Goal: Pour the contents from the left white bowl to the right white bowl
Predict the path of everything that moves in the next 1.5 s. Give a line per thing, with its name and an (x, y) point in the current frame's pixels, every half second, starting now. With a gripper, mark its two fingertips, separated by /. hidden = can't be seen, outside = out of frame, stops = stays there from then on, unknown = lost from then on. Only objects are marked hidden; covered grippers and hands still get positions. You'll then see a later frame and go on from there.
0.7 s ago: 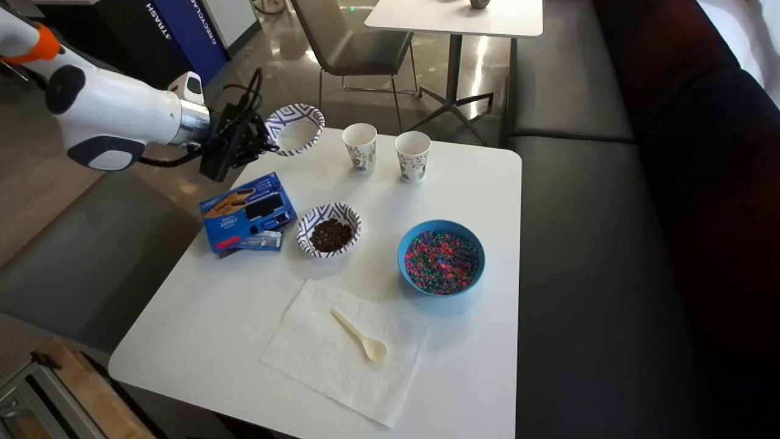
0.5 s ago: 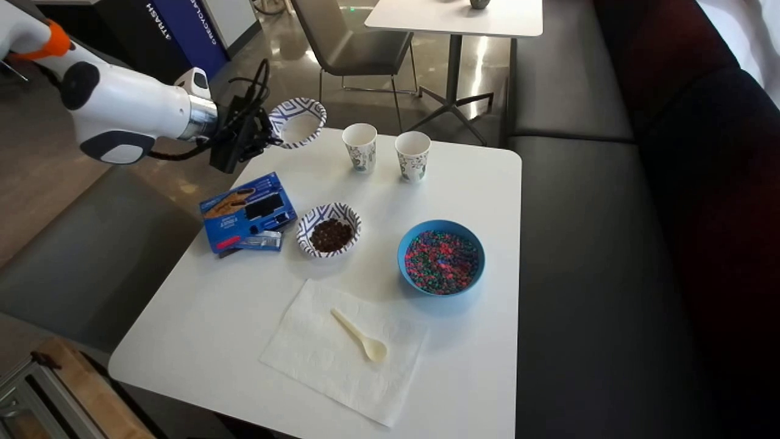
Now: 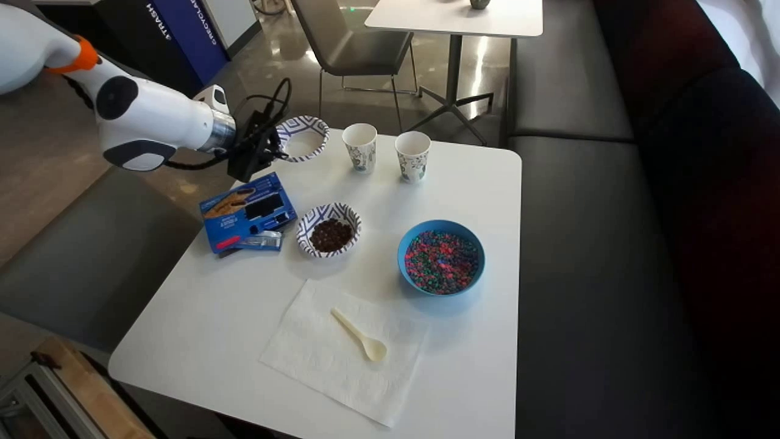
empty patterned white paper bowl: (300, 139) (310, 161) (312, 165) (314, 169)
gripper: (285, 156)/(285, 157) (295, 175)/(295, 176) (294, 176)/(286, 187) (272, 152)/(243, 172)

